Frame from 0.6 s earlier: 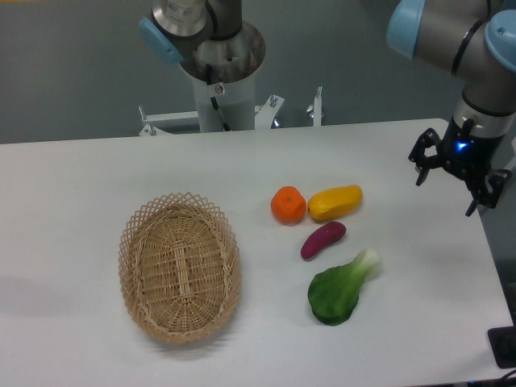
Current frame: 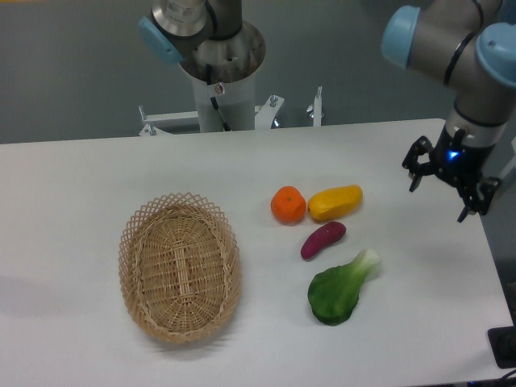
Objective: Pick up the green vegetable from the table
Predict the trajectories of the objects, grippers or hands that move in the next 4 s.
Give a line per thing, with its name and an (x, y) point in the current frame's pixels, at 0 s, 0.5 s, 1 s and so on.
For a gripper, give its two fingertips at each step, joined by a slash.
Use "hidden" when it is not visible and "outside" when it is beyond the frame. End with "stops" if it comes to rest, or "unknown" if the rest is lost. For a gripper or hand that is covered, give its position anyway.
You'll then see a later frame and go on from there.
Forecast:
green bok choy: (340, 289) (340, 289) (340, 289) (340, 289) (343, 291) (348, 294) (365, 282) (357, 253) (353, 242)
gripper: (461, 214)/(417, 187) (429, 254)/(387, 229) (404, 262)/(366, 239) (387, 270)/(351, 245) (375, 271)/(352, 255) (375, 269)/(363, 261) (400, 258)/(387, 249) (389, 225)/(375, 216) (389, 213)/(375, 204)

